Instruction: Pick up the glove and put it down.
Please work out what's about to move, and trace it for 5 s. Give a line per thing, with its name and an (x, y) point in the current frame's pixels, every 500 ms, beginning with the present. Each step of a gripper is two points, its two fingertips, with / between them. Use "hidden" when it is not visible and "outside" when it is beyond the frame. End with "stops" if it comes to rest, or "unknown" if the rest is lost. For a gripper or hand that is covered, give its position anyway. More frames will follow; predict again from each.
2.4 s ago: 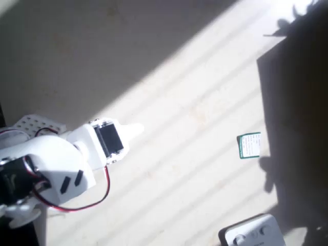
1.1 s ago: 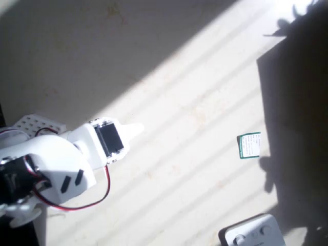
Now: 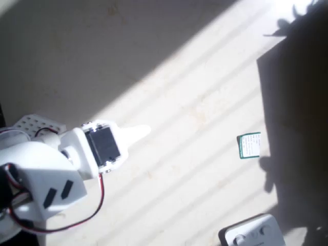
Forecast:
gripper: (146, 131)/(146, 131) (181, 128)/(181, 128) (240, 50)/(240, 50) outside outside outside outside outside outside outside outside

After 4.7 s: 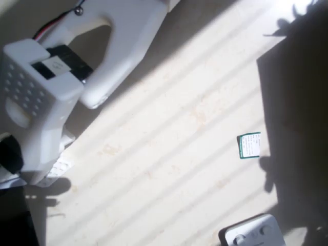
white fabric glove: hidden hidden hidden (314, 143) (292, 154) (273, 164) (273, 163) (273, 163) (273, 163) hidden (273, 163)
gripper: outside outside (301, 54)/(305, 52) (303, 154)/(307, 154) (274, 182)/(277, 182) (257, 175)/(260, 175) (257, 175)/(260, 175) (245, 174)/(271, 173) (254, 177)/(292, 176) (264, 113)/(307, 99) (248, 92)/(285, 76)

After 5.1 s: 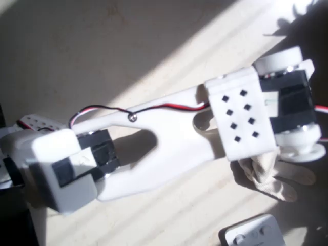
gripper: (250, 92)/(288, 76) (249, 92)/(286, 76) (259, 89)/(260, 88) (259, 88)/(259, 88) (266, 88)/(267, 88) (222, 106)/(222, 106) (188, 117)/(188, 117) (163, 122)/(163, 122) (156, 124)/(156, 124) (155, 123)/(155, 123) (151, 123)/(151, 123)

